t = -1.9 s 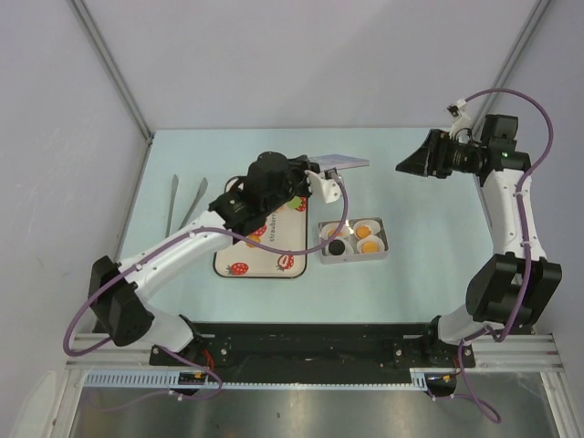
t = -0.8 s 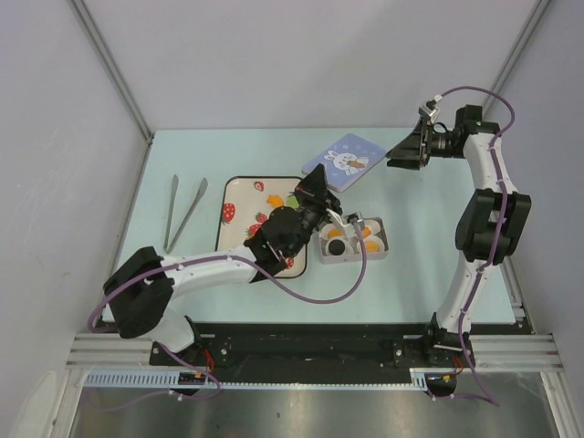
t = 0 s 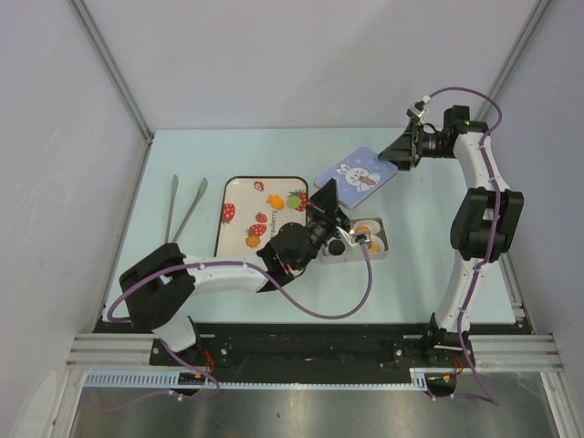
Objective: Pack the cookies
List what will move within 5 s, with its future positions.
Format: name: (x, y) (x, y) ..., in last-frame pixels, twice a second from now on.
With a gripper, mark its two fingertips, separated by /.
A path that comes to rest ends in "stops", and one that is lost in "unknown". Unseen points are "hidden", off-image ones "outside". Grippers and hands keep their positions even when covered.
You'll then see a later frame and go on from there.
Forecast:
blue bunny tin lid: (356, 178) (359, 180) (366, 184) (374, 195) (363, 217) (355, 215) (348, 215) (347, 218) (346, 222) (351, 222) (357, 222)
metal tin with cookies in paper cups: (353, 241) (353, 241) (353, 241) (353, 241) (353, 241) (353, 241) (353, 241) (353, 241) (354, 241) (358, 237) (367, 235)
robot's left gripper: (336, 182)/(336, 183) (338, 184)/(338, 185) (333, 184)/(336, 199) (300, 177)/(314, 202) (300, 193)/(321, 215) (302, 199)/(327, 214) (298, 203)/(323, 214) (299, 208)/(325, 218) (303, 219)/(328, 229) (307, 225)/(332, 234) (310, 232)/(335, 240)
robot's right gripper: (378, 157)/(377, 165) (366, 166)/(365, 170) (373, 165)/(373, 166) (383, 173)/(383, 174) (374, 200)/(375, 201) (367, 199)/(368, 199) (358, 197)/(359, 197) (353, 204)/(355, 205) (354, 208)/(356, 208) (361, 211)/(363, 211) (370, 209)/(371, 210)

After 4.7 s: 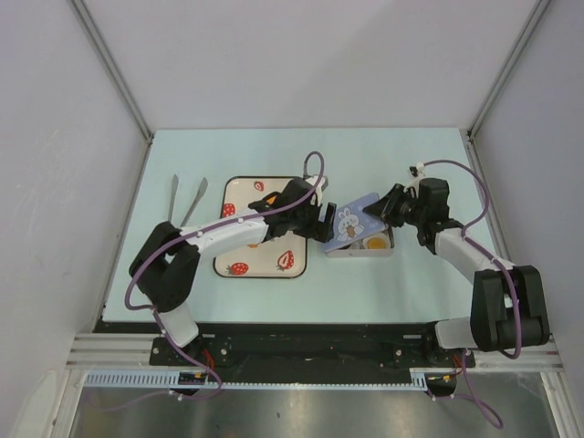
blue bunny tin lid: (352, 223) (359, 222) (368, 220) (375, 218) (380, 216) (385, 215) (386, 218) stops
metal tin with cookies in paper cups: (360, 236) (370, 235) (382, 232) (385, 232) stops
robot's left gripper: (308, 228)/(333, 235) (316, 232)/(340, 239) (327, 232)/(350, 238) (330, 230)/(352, 237) (333, 227)/(355, 233) (343, 218)/(364, 224) (346, 216)/(368, 222) (347, 220)/(369, 226) (351, 223)/(373, 229) stops
robot's right gripper: (366, 210)/(367, 211) (371, 210)/(373, 211) (381, 210)/(383, 211) (388, 201)/(389, 203) (396, 201)/(397, 202) (404, 206)/(404, 208) (404, 209)/(405, 211) (404, 211)/(405, 212) (405, 211)/(406, 213) (405, 212)/(407, 216) (409, 211)/(412, 215)

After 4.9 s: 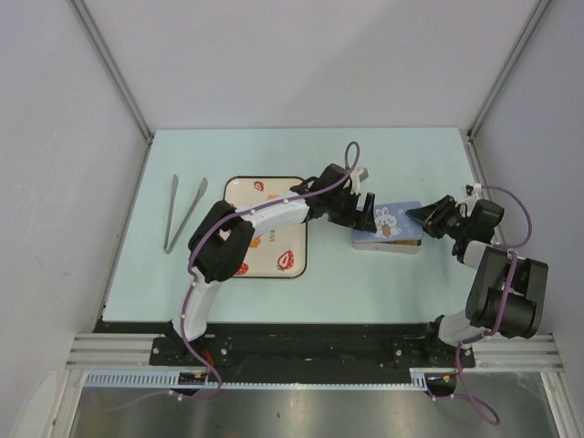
robot's right gripper: (408, 211)/(411, 215) (411, 217)/(415, 222) (415, 219)/(420, 224) (417, 220)/(422, 225) (420, 219)/(426, 224) (418, 220)/(424, 225) (417, 219)/(423, 223) (416, 216)/(422, 221) (419, 212)/(422, 214) (417, 215)/(424, 220) (416, 222)/(424, 227)

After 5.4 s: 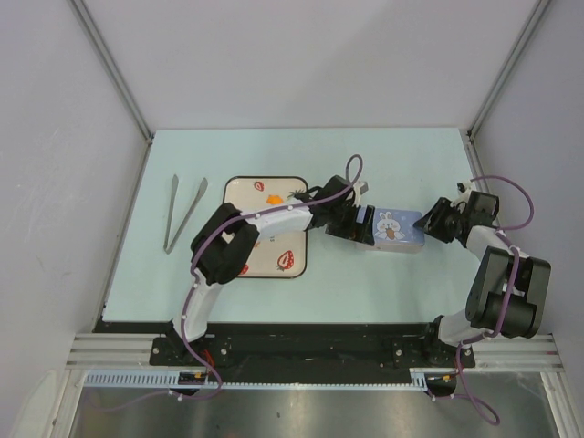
blue bunny tin lid: (390, 226) (390, 226) (390, 226) (390, 226) (390, 226) (389, 228) (387, 228) (381, 227) (374, 225) (367, 222) (359, 221)
metal tin with cookies in paper cups: (390, 231) (390, 231) (390, 231) (390, 231) (390, 231) (388, 232) (386, 232) (380, 231) (374, 229) (367, 226) (359, 224)
robot's left gripper: (350, 238)/(373, 244) (352, 241)/(376, 247) (355, 233)/(379, 240) (353, 233)/(377, 238) (351, 231)/(373, 235) (354, 234)/(368, 236) (353, 232)/(368, 235) (345, 226)/(363, 228) (340, 222)/(352, 223) (333, 218)/(343, 218) (326, 216)/(338, 217)
robot's right gripper: (416, 224)/(424, 229) (419, 228)/(426, 232) (419, 228)/(427, 233) (419, 230)/(427, 234) (419, 230)/(427, 234) (418, 234)/(423, 236) (415, 230)/(421, 232) (407, 228)/(413, 231) (399, 224)/(405, 227) (392, 221)/(397, 223) (384, 220)/(390, 222)

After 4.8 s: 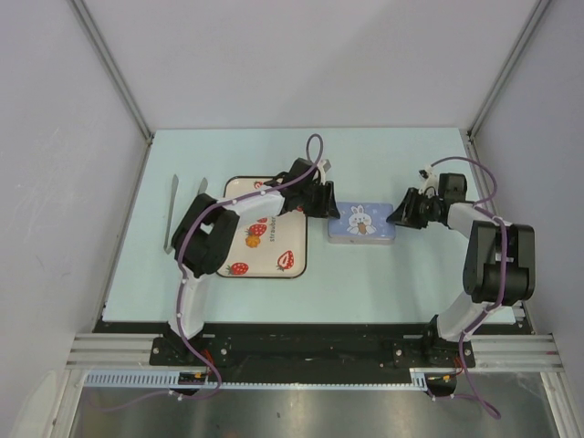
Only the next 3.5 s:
robot's left gripper: (329, 217)/(339, 217) (323, 216)/(339, 217) (315, 218)/(333, 219) (303, 192)/(327, 197) (246, 156)/(275, 158) (187, 141)/(219, 139) (179, 138)/(213, 137) (176, 134)/(211, 133)
robot's right gripper: (387, 220)/(392, 222) (381, 220)/(388, 223) (383, 217)/(393, 220) (400, 192)/(417, 193) (418, 171)/(449, 171) (420, 154)/(453, 152) (412, 146)/(446, 143) (413, 146)/(446, 143)

